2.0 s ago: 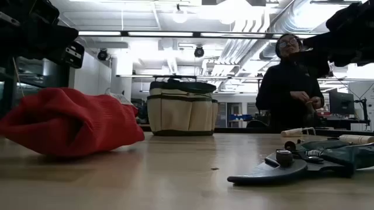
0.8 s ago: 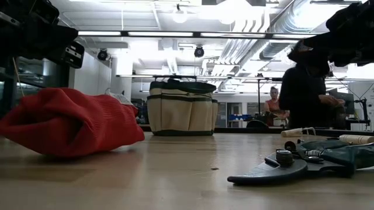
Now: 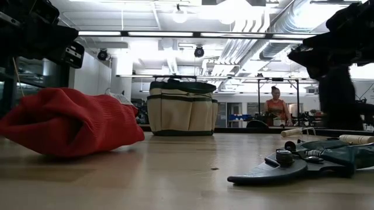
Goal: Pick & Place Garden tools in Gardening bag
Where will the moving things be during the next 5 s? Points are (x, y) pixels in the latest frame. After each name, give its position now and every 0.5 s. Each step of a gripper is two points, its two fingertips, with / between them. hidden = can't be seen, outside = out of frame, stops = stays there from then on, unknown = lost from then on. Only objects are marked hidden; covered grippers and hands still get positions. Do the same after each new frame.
robot's right gripper: (302, 45)/(289, 57) (298, 48)/(287, 59) (298, 48)/(287, 59) (289, 47)/(286, 67) (289, 46)/(288, 70) (281, 43)/(281, 64) (271, 52)/(284, 74) (280, 82)/(306, 96) (296, 115)/(331, 125) (292, 121)/(326, 129) (294, 115)/(326, 120)

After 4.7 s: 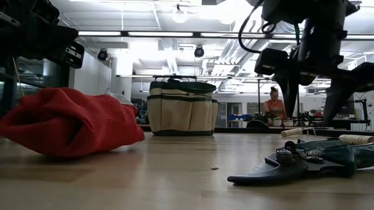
dark green pruning shears: (310, 160) (310, 160) (310, 160) (310, 160) (310, 160) (310, 160) (310, 160) (310, 160) (299, 157) (286, 153) (269, 135)
robot's right gripper: (294, 116)/(326, 122) (296, 128)/(329, 132) (290, 139)/(322, 143) (292, 145)/(325, 149) (296, 147)/(322, 149) (305, 148)/(321, 150) (311, 149)/(321, 150) (314, 149)/(317, 150) (308, 143)/(308, 143) (281, 113)/(281, 113) (247, 60)/(247, 60)

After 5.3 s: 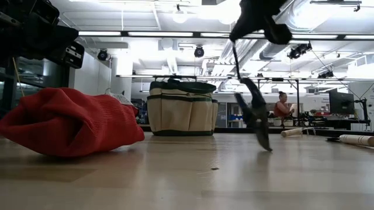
dark green pruning shears: (255, 113) (221, 99) (231, 94) (233, 83) (228, 62) (227, 63) (226, 63) (222, 66) (214, 71) stops
robot's right gripper: (230, 37)/(230, 37) (222, 25)/(222, 25) (225, 28)/(225, 28) (230, 17)/(230, 17) (229, 6)/(229, 6) outside outside (216, 14)/(216, 15) (214, 17)/(214, 17) (211, 15)/(211, 15) (208, 15)/(208, 15)

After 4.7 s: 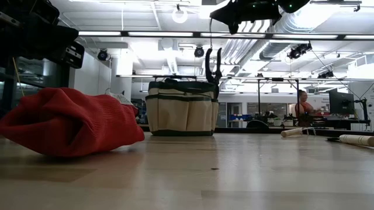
dark green pruning shears: (214, 73) (211, 73) (208, 72) (205, 72) (206, 78) (206, 79) (207, 73) (210, 72) (207, 68) (209, 70) (213, 71)
robot's right gripper: (210, 15)/(210, 15) (206, 15)/(206, 15) (205, 17)/(205, 17) (203, 17)/(203, 17) (203, 22)/(203, 22) (205, 22)/(205, 22) (209, 18)/(209, 18) (206, 13)/(206, 13) (204, 8)/(204, 8) (206, 15)/(206, 16) (209, 10)/(209, 10)

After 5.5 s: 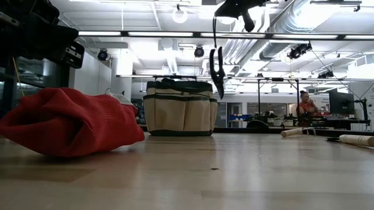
dark green pruning shears: (217, 72) (212, 71) (210, 69) (214, 71) (214, 73) (214, 79) (214, 86) (212, 96) (212, 97) stops
robot's right gripper: (215, 14)/(215, 14) (214, 15)/(214, 15) (212, 11)/(212, 11) (213, 13)/(213, 14) (214, 15)/(214, 15) (213, 26)/(213, 26) (216, 35)/(216, 35) (211, 42)/(211, 42) (210, 43)/(210, 43) (204, 47)/(204, 47) (202, 50)/(202, 50)

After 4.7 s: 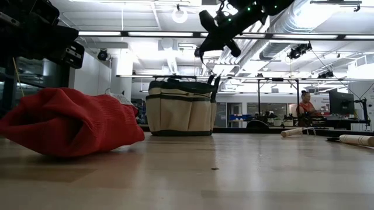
dark green pruning shears: (212, 99) (208, 99) (202, 102) (200, 103) stops
robot's left gripper: (78, 27)/(78, 27) (78, 27)/(78, 27) (78, 27)/(78, 27) (78, 27)/(78, 27) (78, 27)/(78, 27) (78, 27)/(78, 27) (93, 36)/(93, 36) (93, 37)/(93, 37) (104, 41)/(104, 41) (107, 68)/(109, 61) (108, 88)/(113, 85)
robot's right gripper: (200, 49)/(200, 50) (203, 50)/(203, 50) (205, 50)/(205, 50) (202, 50)/(202, 50) (200, 48)/(203, 50) (196, 37)/(202, 45) (197, 16)/(201, 27) (193, 12)/(198, 24) stops

